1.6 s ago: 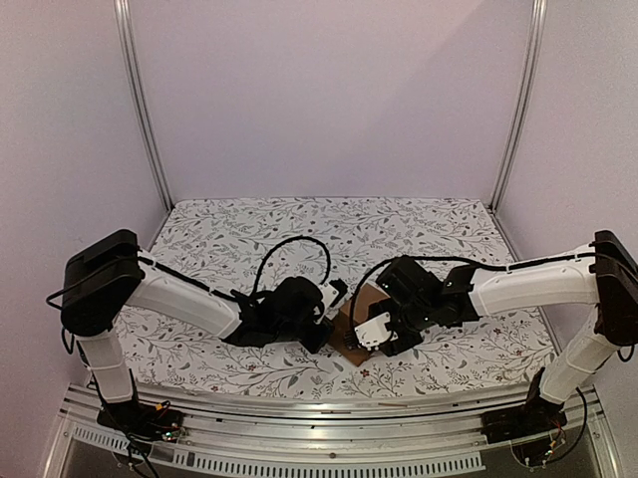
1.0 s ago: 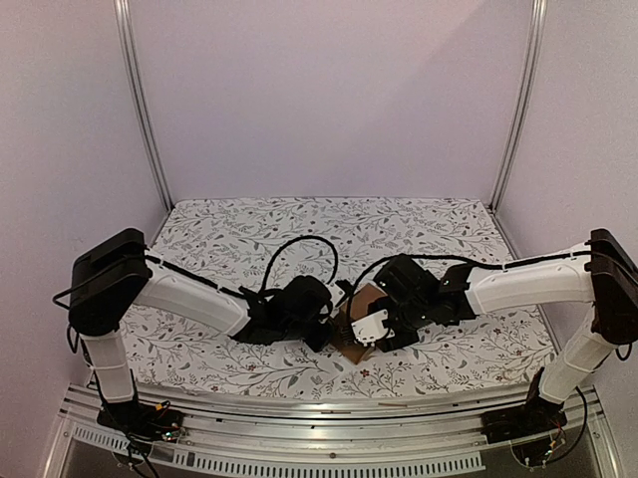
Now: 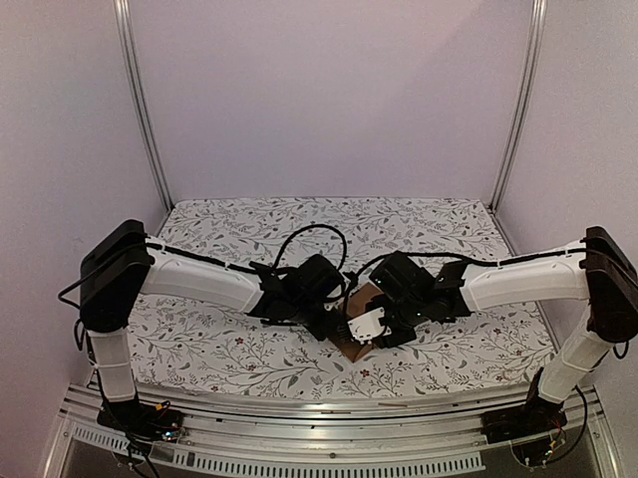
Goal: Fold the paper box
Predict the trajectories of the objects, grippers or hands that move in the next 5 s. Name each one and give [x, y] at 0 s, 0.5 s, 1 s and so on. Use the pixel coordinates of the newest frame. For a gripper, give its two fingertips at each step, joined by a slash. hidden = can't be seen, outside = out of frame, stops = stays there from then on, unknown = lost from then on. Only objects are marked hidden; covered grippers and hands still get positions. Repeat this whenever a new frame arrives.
brown cardboard box: [363, 321] [362, 321] [362, 321] [362, 321] [363, 320] [366, 321] [373, 320] [375, 320] stops
robot's left gripper: [333, 321]/[333, 321] [334, 320]/[335, 320] [334, 320]/[334, 320] [335, 320]/[335, 320] [336, 318]/[336, 318] [339, 319]/[339, 319] [345, 320]/[345, 320] [343, 320]/[345, 322] [334, 304]/[344, 310] [318, 342]/[322, 345] [339, 351]/[341, 353]
robot's right gripper: [373, 341]/[367, 320] [374, 341]/[367, 320] [372, 343]/[366, 320] [373, 345]/[365, 320] [373, 345]/[365, 320] [376, 348]/[366, 322] [394, 338]/[386, 310] [399, 292]/[402, 269] [399, 295]/[403, 277] [404, 282]/[411, 270] [409, 291]/[415, 282]

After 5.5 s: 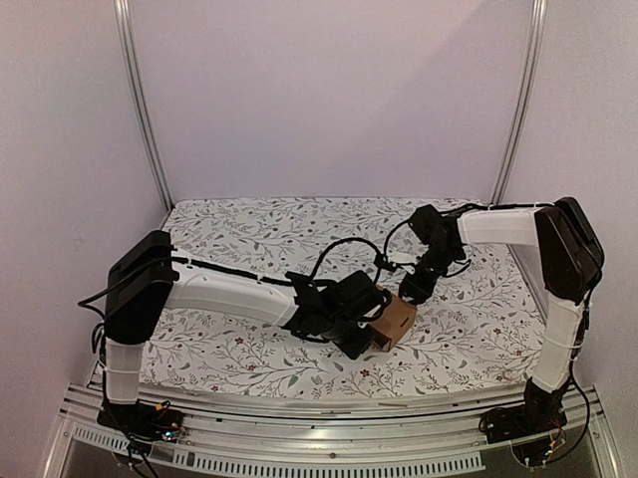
brown cardboard box: [385, 319] [383, 323] [382, 321] [381, 323] [381, 324] [380, 327] [377, 330] [377, 331] [376, 332] stops
robot's left gripper: [361, 339]/[364, 341] [362, 338]/[364, 340] [351, 344]/[353, 347] [383, 351]/[384, 353] [374, 358]/[376, 359] [384, 363]/[385, 365] [401, 346]/[401, 347] [359, 381]/[359, 381] [383, 357]/[383, 357] [336, 381]/[336, 381] [377, 364]/[377, 364]
robot's right gripper: [398, 306]/[403, 296] [398, 312]/[403, 302] [406, 305]/[413, 297] [402, 311]/[407, 303] [403, 315]/[408, 308] [409, 314]/[415, 307] [403, 322]/[408, 315] [408, 320]/[413, 314] [402, 328]/[406, 322] [406, 324]/[410, 318] [401, 326]/[405, 320]

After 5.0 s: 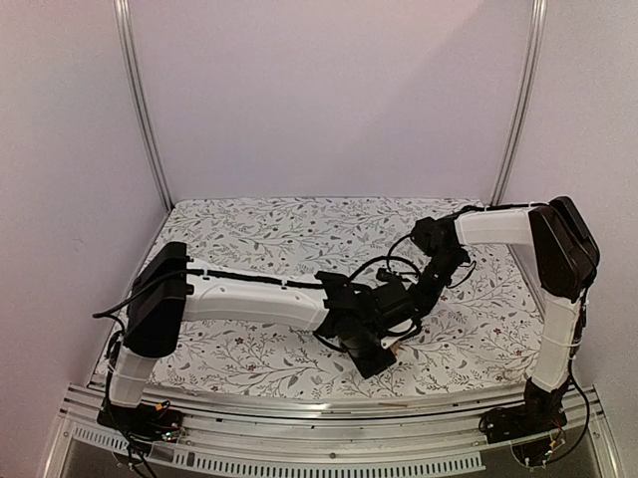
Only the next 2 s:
robot's left gripper: [377, 363]/[377, 363] [324, 371]/[324, 371] [338, 346]/[338, 346] [326, 344]/[326, 344] [246, 262]/[273, 280]
robot's right gripper: [401, 326]/[405, 320] [403, 320]/[408, 314] [386, 315]/[390, 307] [386, 316]/[390, 309] [419, 259]/[433, 245]

